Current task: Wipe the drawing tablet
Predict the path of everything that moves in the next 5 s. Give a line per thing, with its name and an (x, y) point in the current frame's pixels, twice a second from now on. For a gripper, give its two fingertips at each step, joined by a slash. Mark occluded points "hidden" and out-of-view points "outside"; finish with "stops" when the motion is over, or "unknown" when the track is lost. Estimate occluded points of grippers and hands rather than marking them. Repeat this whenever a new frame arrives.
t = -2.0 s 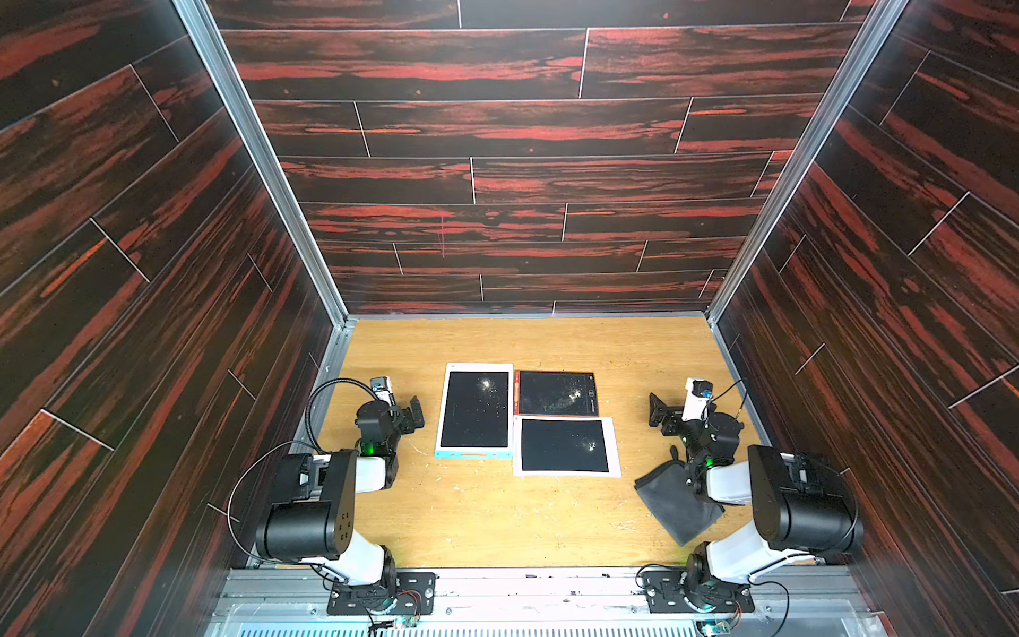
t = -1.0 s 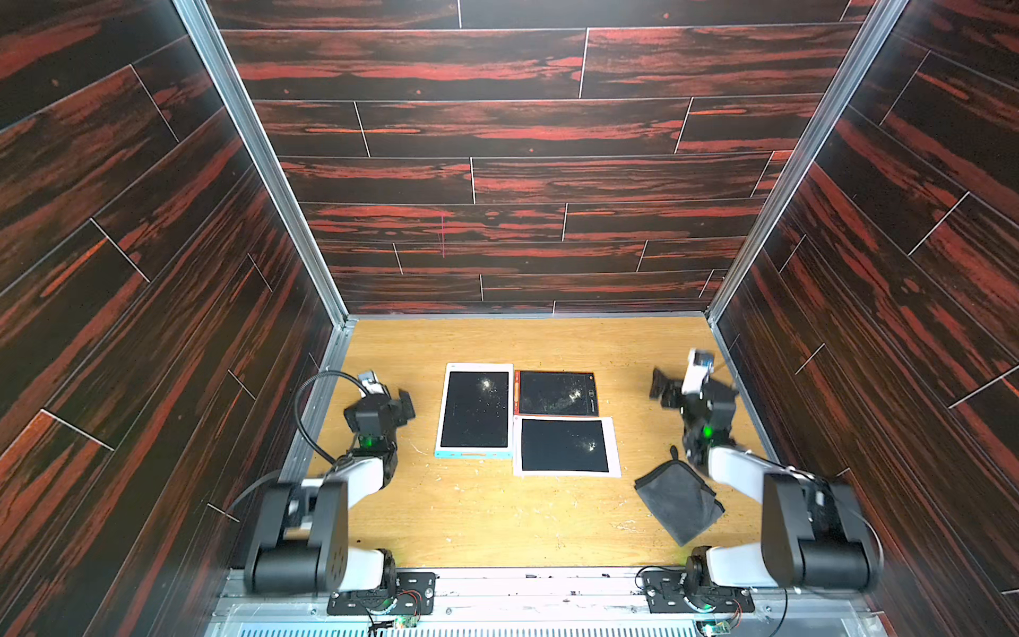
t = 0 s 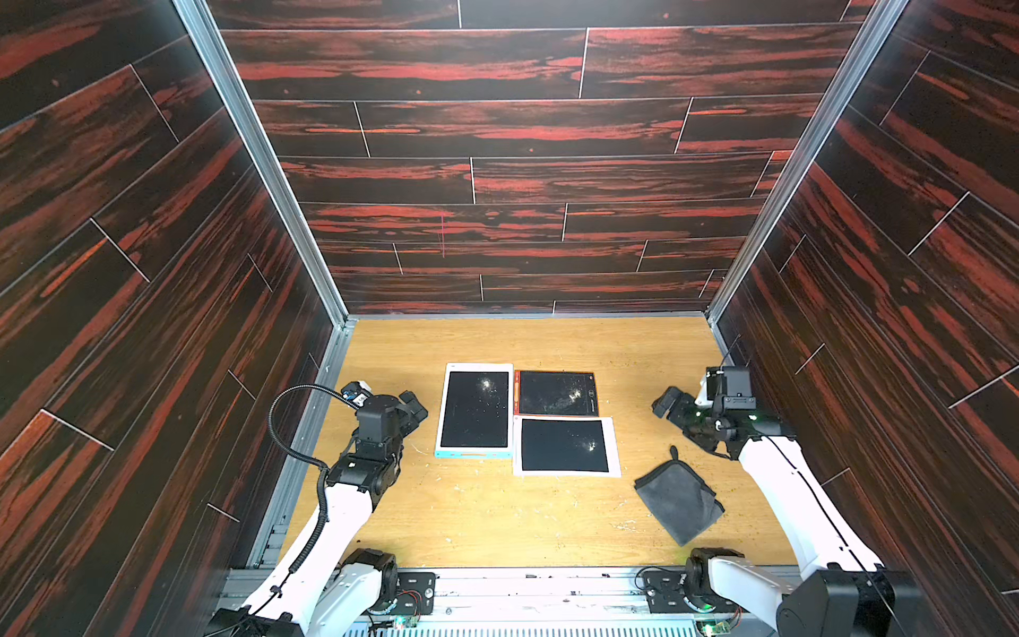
dark grey cloth: (680, 498) (680, 498) (680, 498) (680, 498) (681, 498) (670, 467) (662, 443) stops
robot's left gripper: (378, 420)/(410, 395) (390, 426)/(423, 402) (400, 434)/(432, 412) (402, 431)/(434, 409) (402, 434)/(434, 412) (402, 432)/(435, 409) (401, 422)/(433, 399) (408, 418)/(440, 396) (413, 414)/(445, 393) stops
robot's right gripper: (654, 403)/(688, 428) (653, 422)/(687, 448) (658, 452)/(693, 482) (659, 470)/(693, 502) (663, 483)/(698, 514) (654, 452)/(687, 480) (648, 424)/(680, 450) (652, 406)/(685, 430) (640, 431)/(671, 452) stops

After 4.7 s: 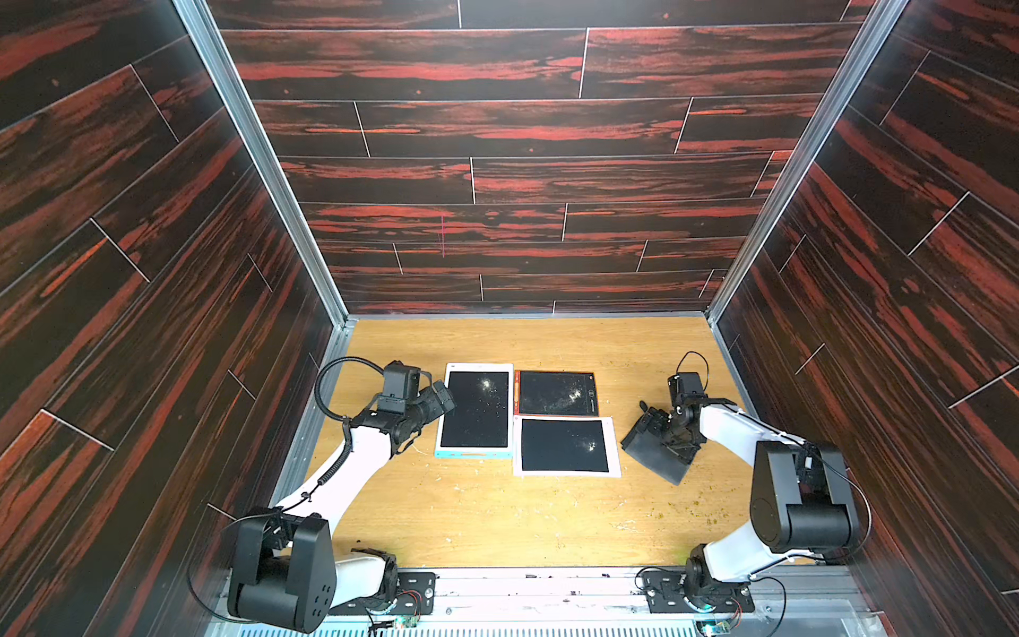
dark grey cloth: (662, 444) (664, 446) (663, 446) (656, 439) (643, 435) (643, 428) (645, 427) (645, 426) (646, 424) (645, 425) (646, 433)
robot's left gripper: (417, 414)/(449, 394) (419, 414)/(451, 394) (419, 418)/(451, 399) (424, 423)/(454, 404) (450, 440)/(482, 425) (459, 458)/(491, 442) (461, 457)/(494, 441) (433, 446)/(466, 428) (430, 416)/(462, 398) (482, 411)/(509, 399) (499, 432)/(524, 421)
robot's right gripper: (641, 432)/(671, 453) (647, 432)/(680, 453) (654, 445)/(676, 459) (660, 444)/(663, 446) (645, 435)/(647, 437) (646, 429)/(648, 430) (649, 427)/(651, 428) (649, 428)/(651, 429) (649, 426)/(651, 427) (650, 423)/(652, 424) (649, 437)/(652, 438)

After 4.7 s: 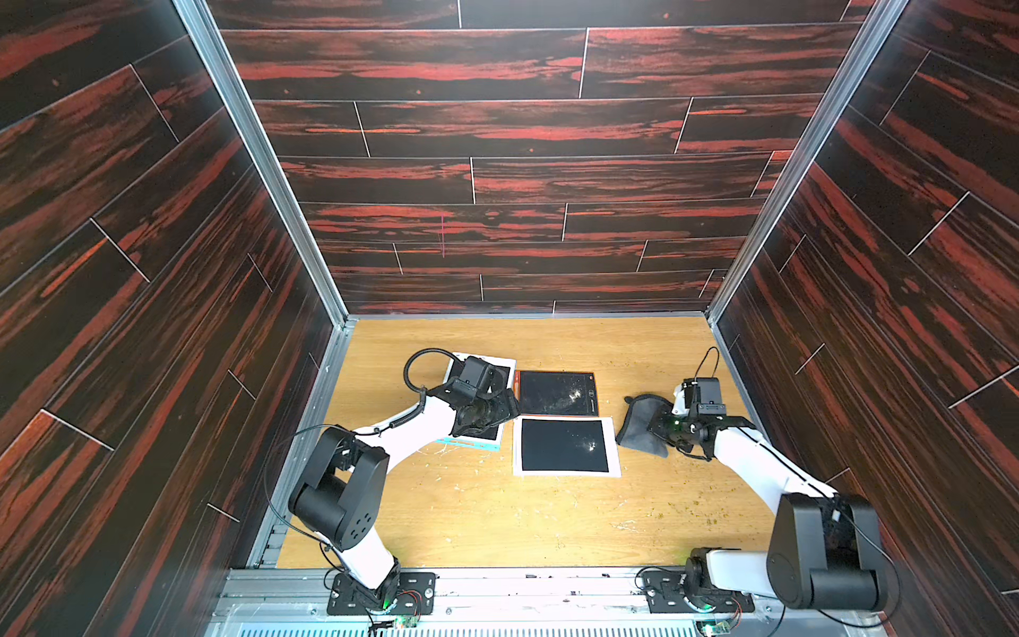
dark grey cloth: (645, 425) (646, 438) (637, 436) (627, 440) (631, 431) (635, 422) (636, 417) (622, 423) (608, 428) (596, 436) (591, 446)
white drawing tablet: (565, 446) (565, 446) (565, 446) (565, 446) (570, 446) (574, 447) (579, 448) (586, 449) (593, 450) stops
robot's left gripper: (494, 419)/(519, 408) (501, 438)/(526, 426) (504, 439)/(529, 427) (504, 440)/(527, 428) (522, 435)/(545, 425) (511, 441)/(530, 438) (518, 439)/(535, 438) (537, 439)/(553, 438) (541, 438)/(555, 438) (533, 441)/(547, 443) (533, 439)/(548, 443)
robot's right gripper: (649, 425)/(651, 427) (648, 441)/(650, 443) (634, 440)/(636, 441) (626, 443)/(629, 444) (669, 406)/(672, 408) (663, 423)/(666, 424) (637, 415)/(639, 416) (637, 422)/(639, 423) (626, 425)/(628, 426) (592, 436)/(594, 437) (592, 450)/(594, 451)

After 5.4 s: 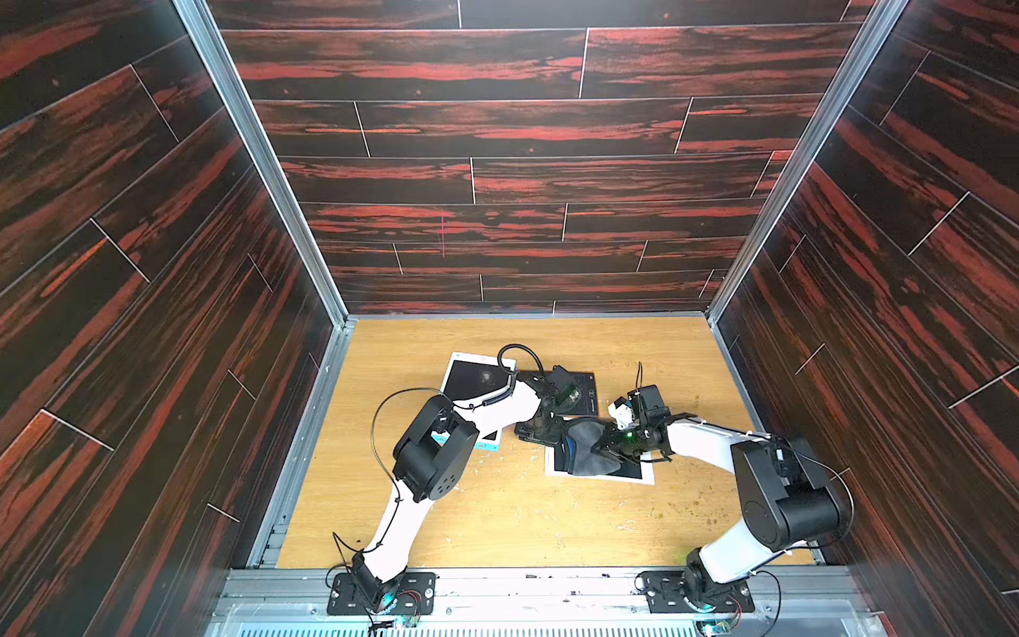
dark grey cloth: (592, 446) (600, 446) (621, 448) (652, 455) (687, 461) (692, 447) (630, 430) (595, 433) (607, 442) (634, 450) (676, 445)
robot's right gripper: (593, 451)/(595, 451) (602, 451)/(604, 452) (622, 453)/(625, 454) (648, 454)/(651, 455) (696, 478)/(698, 479) (696, 445)/(699, 447) (634, 426)/(637, 427) (591, 432)/(594, 432) (595, 453)/(597, 454) (637, 452)/(640, 453) (681, 446)/(683, 447)

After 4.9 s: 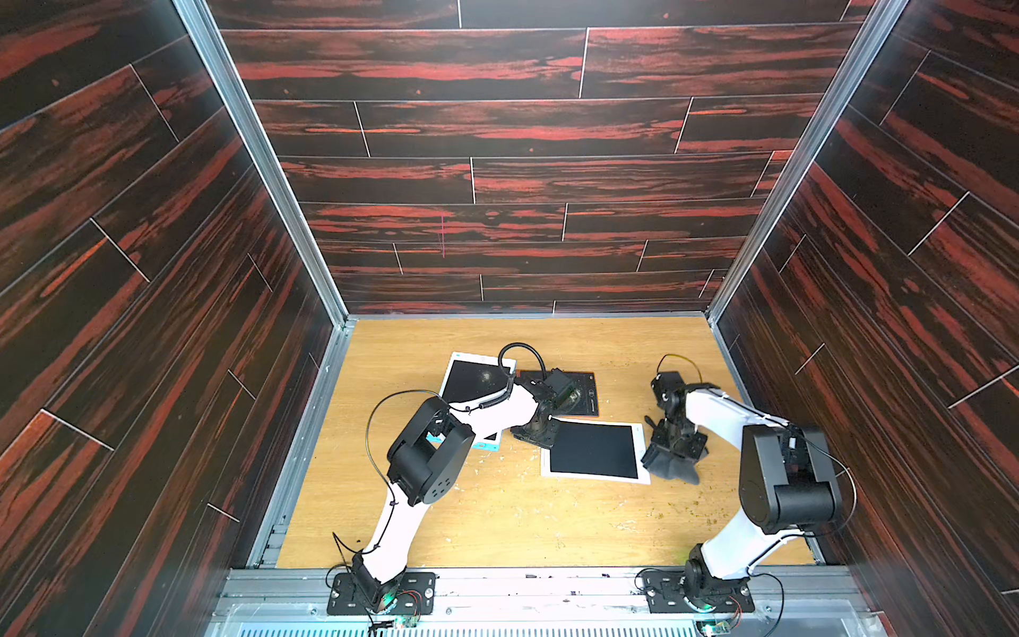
dark grey cloth: (673, 454) (686, 411) (681, 428) (678, 438) stops
white drawing tablet: (594, 451) (591, 451) (591, 451) (591, 451) (588, 449) (585, 445) (580, 440) stops
robot's left gripper: (527, 437)/(543, 443) (521, 434)/(542, 441) (516, 445)/(538, 444) (527, 448)/(547, 441) (531, 443)/(547, 432) (532, 437)/(543, 424) (534, 437)/(545, 425) (539, 436)/(549, 425) (543, 429)/(551, 420) (542, 432)/(550, 423) (537, 437)/(546, 427)
robot's right gripper: (676, 457)/(679, 459) (691, 407)/(693, 409) (650, 409)/(684, 426) (619, 443)/(649, 459) (613, 439)/(641, 455) (610, 435)/(636, 451) (605, 430)/(630, 446) stops

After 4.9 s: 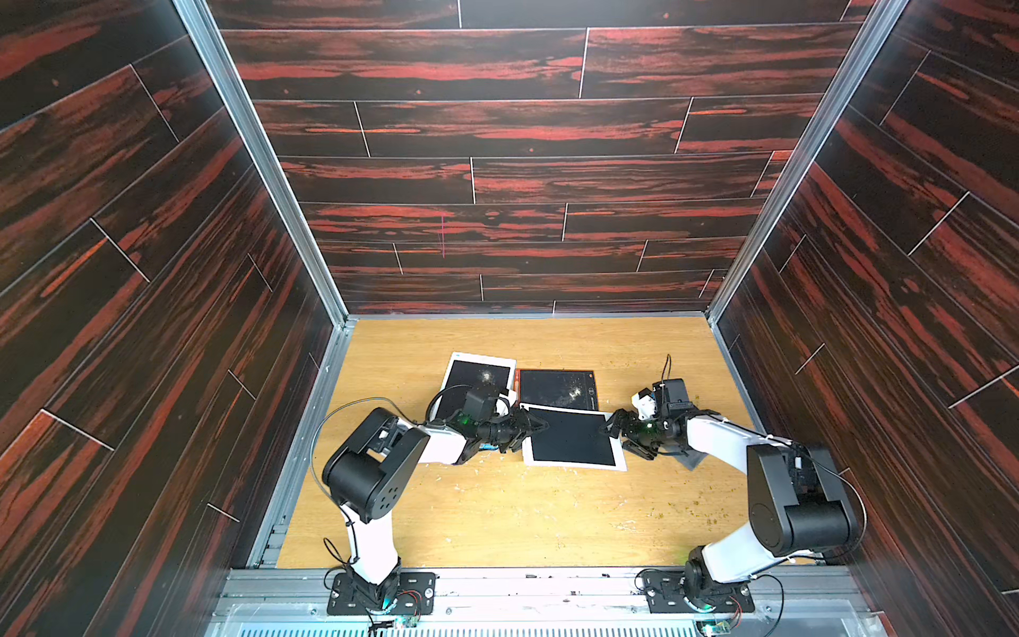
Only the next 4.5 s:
dark grey cloth: (681, 438) (681, 438) (681, 438) (682, 437) (682, 435) (683, 433) (684, 431) (685, 430) (665, 427) (601, 418)
white drawing tablet: (573, 436) (572, 440) (573, 437) (570, 437) (565, 439) (560, 440) (562, 452) (571, 473) (577, 488) (579, 489)
robot's left gripper: (539, 435)/(548, 425) (532, 440)/(541, 431) (535, 436)/(537, 434) (530, 419)/(532, 419) (529, 384)/(532, 384) (538, 412)/(538, 416) (535, 450)/(534, 453) (545, 477)/(543, 479) (549, 491)/(548, 493) (548, 496)/(546, 497)
robot's right gripper: (599, 430)/(622, 446) (599, 431)/(622, 446) (599, 431)/(622, 446) (621, 414)/(650, 428) (648, 404)/(681, 419) (660, 411)/(692, 430) (659, 420)/(689, 441) (660, 425)/(688, 444) (672, 433)/(673, 434) (601, 423)/(602, 423)

